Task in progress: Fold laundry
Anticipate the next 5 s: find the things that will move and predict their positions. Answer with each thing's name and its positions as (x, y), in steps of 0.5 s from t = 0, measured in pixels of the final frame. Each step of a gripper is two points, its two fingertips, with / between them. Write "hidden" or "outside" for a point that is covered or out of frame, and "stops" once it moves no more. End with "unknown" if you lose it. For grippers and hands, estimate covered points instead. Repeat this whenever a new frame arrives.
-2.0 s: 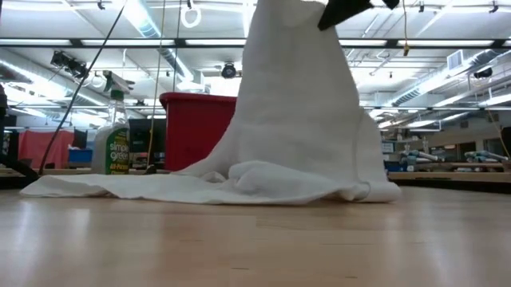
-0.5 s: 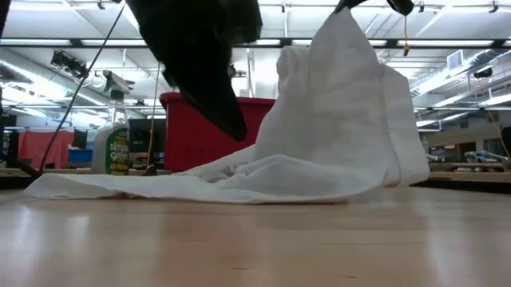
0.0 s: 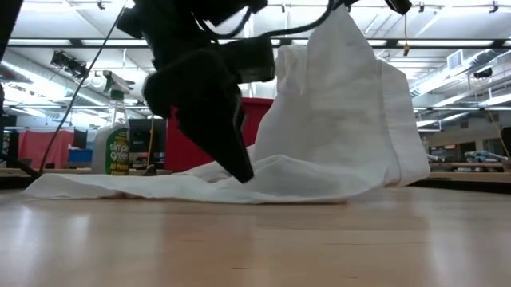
white shirt: (311, 134) (311, 134) (236, 104) (250, 94) (264, 85) (271, 80) (278, 78) (283, 84) (268, 123) (254, 161) (248, 177)
robot's left gripper: (252, 181)/(249, 184) (252, 206)/(252, 206) outside outside outside outside outside outside outside outside (172, 113)/(163, 95)
robot's right gripper: (332, 10)/(332, 11) (332, 7)/(332, 8) outside outside outside outside outside outside outside outside (454, 24)/(443, 63)

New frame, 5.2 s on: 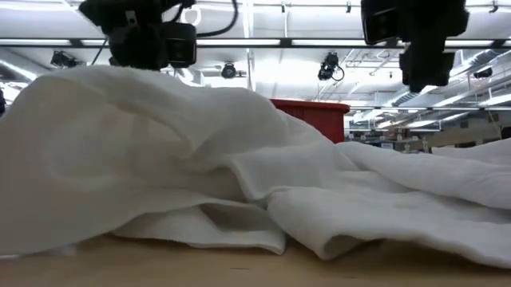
white shirt: (248, 177) (248, 177) (248, 178) (248, 179) (252, 183) (259, 187) (266, 191) (267, 191) (258, 185) (252, 185) (267, 204)
robot's left gripper: (163, 124)/(161, 108) (164, 158)/(175, 153) (172, 167)/(184, 164) (188, 177)/(190, 177) (191, 93)/(191, 94) (186, 117)/(189, 117) (173, 97)/(175, 83) (142, 162)/(140, 154) (105, 146)/(105, 145) outside outside
robot's right gripper: (413, 65)/(413, 91) (372, 94)/(379, 111) (343, 60)/(350, 83) (338, 52)/(347, 76) (384, 19)/(381, 54) (383, 21)/(381, 56) (403, 97)/(402, 121) (363, 51)/(363, 79) (369, 50)/(368, 75) (404, 30)/(401, 63) (407, 91)/(400, 112)

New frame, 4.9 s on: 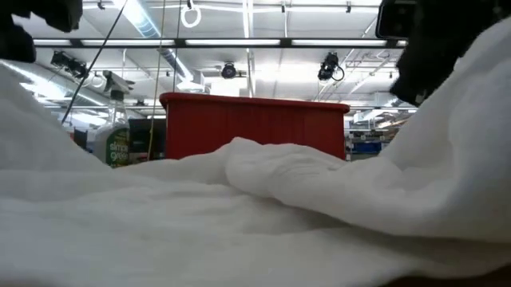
white shirt: (267, 203) (267, 206) (267, 206) (267, 206) (267, 206) (267, 206) (277, 201) (289, 190) (286, 196) (281, 200) (273, 206)
robot's left gripper: outside (70, 32)/outside (169, 48)/(173, 17) (254, 57)/(263, 25) (220, 51)/(226, 15) (213, 59)/(219, 24) outside outside outside outside outside
robot's right gripper: (401, 69)/(394, 93) (434, 105)/(423, 123) (455, 140)/(445, 151) (421, 126)/(403, 139) (390, 161)/(374, 165) (393, 153)/(392, 153) outside outside outside outside outside

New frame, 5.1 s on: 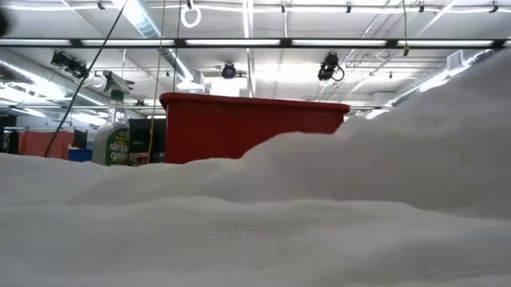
white shirt: (271, 207) (267, 212) (266, 213) stops
robot's left gripper: outside outside outside outside outside outside (107, 9)/outside (158, 48)/(161, 29) (175, 46)/(181, 28) stops
robot's right gripper: outside outside outside outside/(371, 0) outside/(301, 34) (259, 37)/(280, 61) (280, 66)/(299, 82) (292, 95)/(302, 104) (303, 115)/(312, 122) (330, 150)/(340, 155) (344, 169)/(353, 171)

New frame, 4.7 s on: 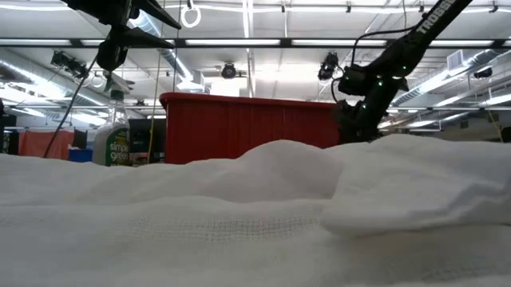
robot's left gripper: (175, 47)/(181, 29) (175, 47)/(181, 29) (176, 44)/(183, 26) (179, 38)/(184, 19) (179, 38)/(184, 19) (179, 37)/(184, 18) (168, 57)/(175, 38) (32, 91)/(43, 65) outside outside outside
robot's right gripper: (337, 159)/(346, 163) (342, 180)/(351, 181) (352, 189)/(353, 189) (343, 152)/(343, 152) (289, 133)/(289, 133) (268, 161)/(268, 161) (256, 163)/(265, 170) (272, 124)/(282, 132) (269, 84)/(275, 94) (261, 72)/(266, 83) (258, 69)/(264, 80)

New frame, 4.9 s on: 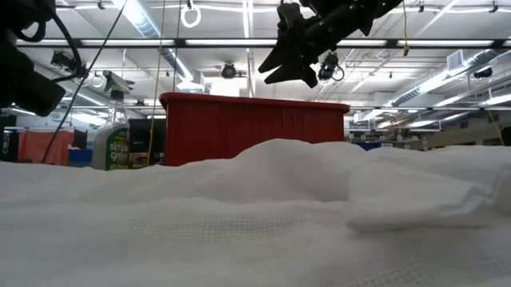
white shirt: (262, 217) (254, 211) (247, 205) (244, 201) (248, 203) (258, 210) (262, 213) (262, 213) (263, 214) stops
robot's left gripper: outside outside (41, 21)/(41, 20) (92, 62)/(92, 62) (189, 120)/(189, 119) (219, 166)/(222, 155) (196, 99)/(195, 26) (204, 90)/(209, 57) (169, 120)/(178, 111) (173, 147)/(181, 144) (156, 159)/(165, 158)
robot's right gripper: (259, 70)/(264, 81) (257, 66)/(262, 78) (279, 62)/(276, 76) (280, 40)/(276, 58) (280, 12)/(279, 38) (278, 22)/(282, 48) (279, 28)/(285, 52) (282, 36)/(289, 56) (279, 50)/(287, 67) (267, 68)/(273, 80) (261, 68)/(266, 79)

